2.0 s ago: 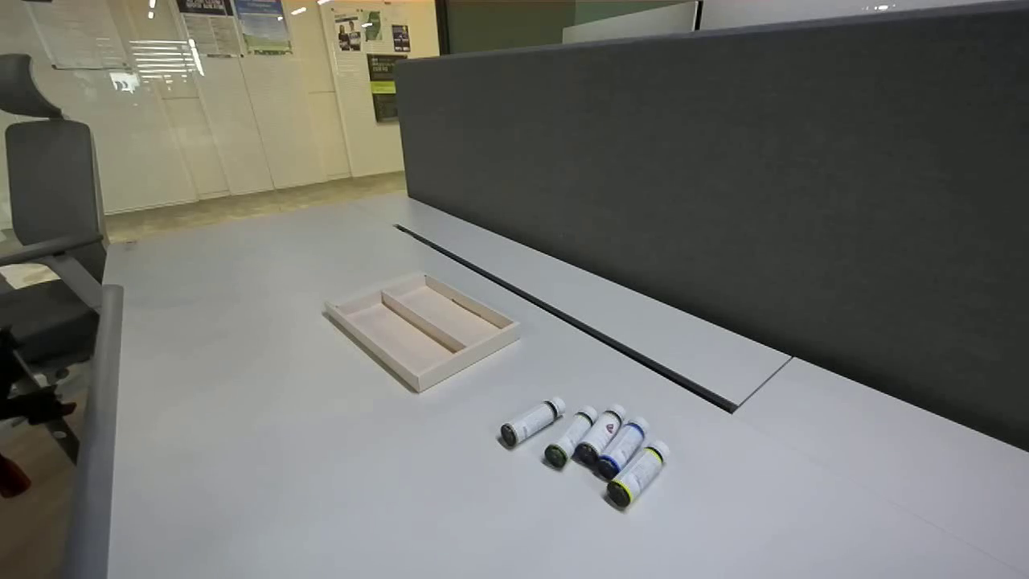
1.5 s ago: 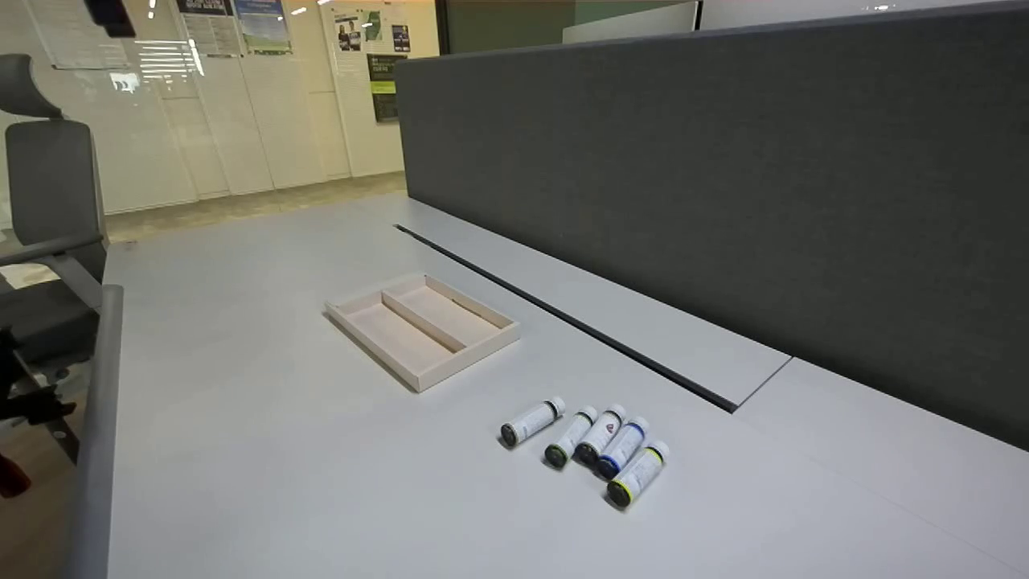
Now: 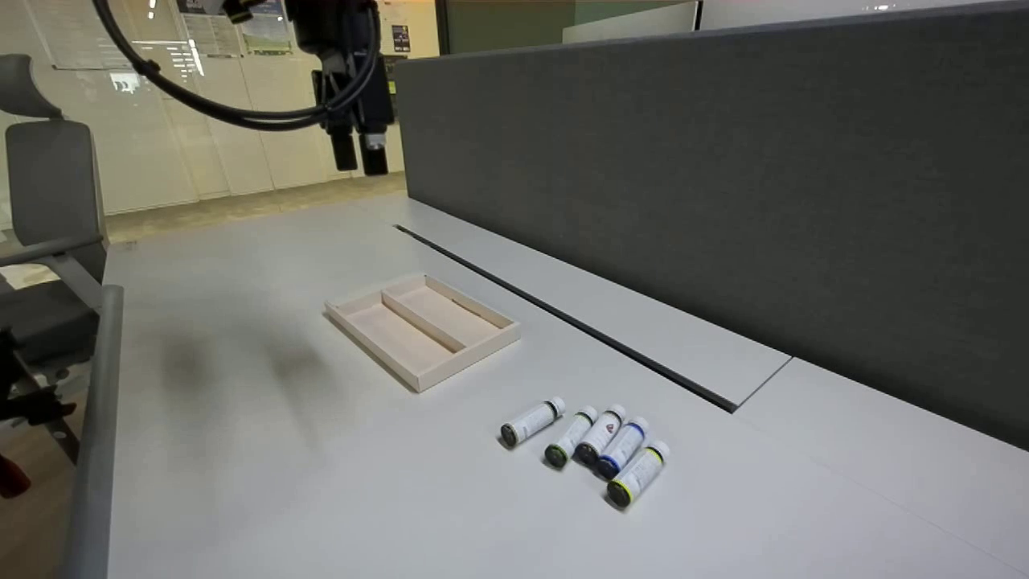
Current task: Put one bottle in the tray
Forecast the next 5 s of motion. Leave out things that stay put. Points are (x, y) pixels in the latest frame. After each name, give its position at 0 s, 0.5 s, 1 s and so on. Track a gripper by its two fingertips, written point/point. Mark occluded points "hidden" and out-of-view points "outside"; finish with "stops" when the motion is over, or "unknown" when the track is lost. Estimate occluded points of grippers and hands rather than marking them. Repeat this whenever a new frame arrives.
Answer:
white bottle with black cap: (532, 421) (532, 421) (532, 421) (532, 421) (532, 421) (532, 421) (532, 423) (528, 416) (498, 337) (451, 308) (432, 304)
gripper: (380, 171)/(351, 168) (514, 153)/(466, 165) (556, 231)/(491, 228) (550, 270)/(487, 261) (544, 401)/(488, 372) (539, 429)/(494, 397) (530, 434)/(512, 419) (524, 443)/(511, 431) (498, 340)/(486, 333) (446, 308)/(436, 302) (428, 309)/(418, 304)

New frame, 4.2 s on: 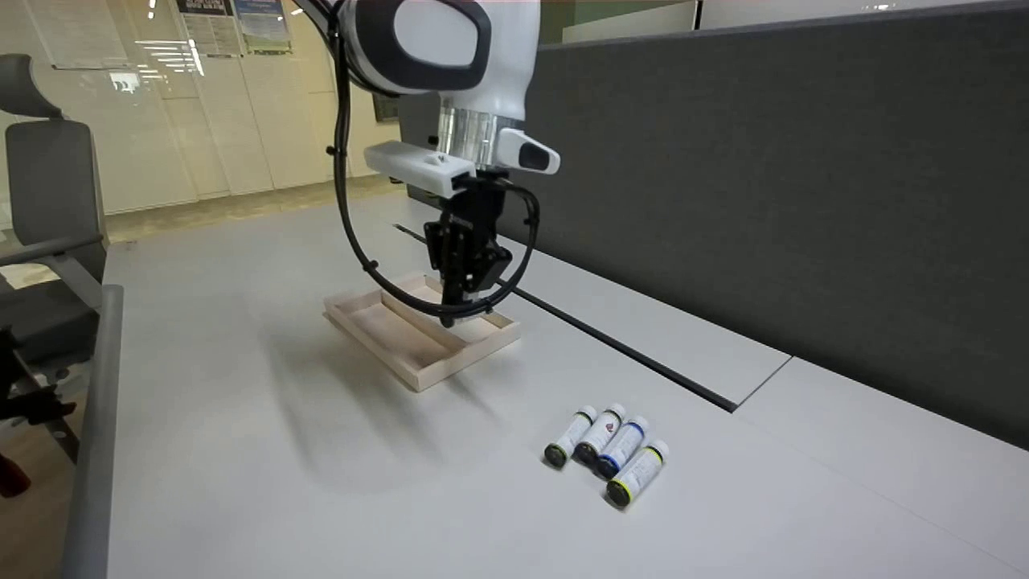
white bottle with black cap: (463, 310) (444, 307) (429, 299) (429, 291) (428, 290) (425, 286) (429, 291) (433, 296) (433, 298) (428, 295) (426, 293)
gripper: (465, 317)/(454, 310) (438, 308)/(428, 303) (427, 303)/(417, 298) (431, 290)/(421, 285) (424, 298)/(415, 294) (432, 288)/(415, 279) (460, 284)/(446, 278) (435, 313)/(435, 313) (424, 304)/(424, 304) (416, 298)/(416, 298) (426, 286)/(425, 285)

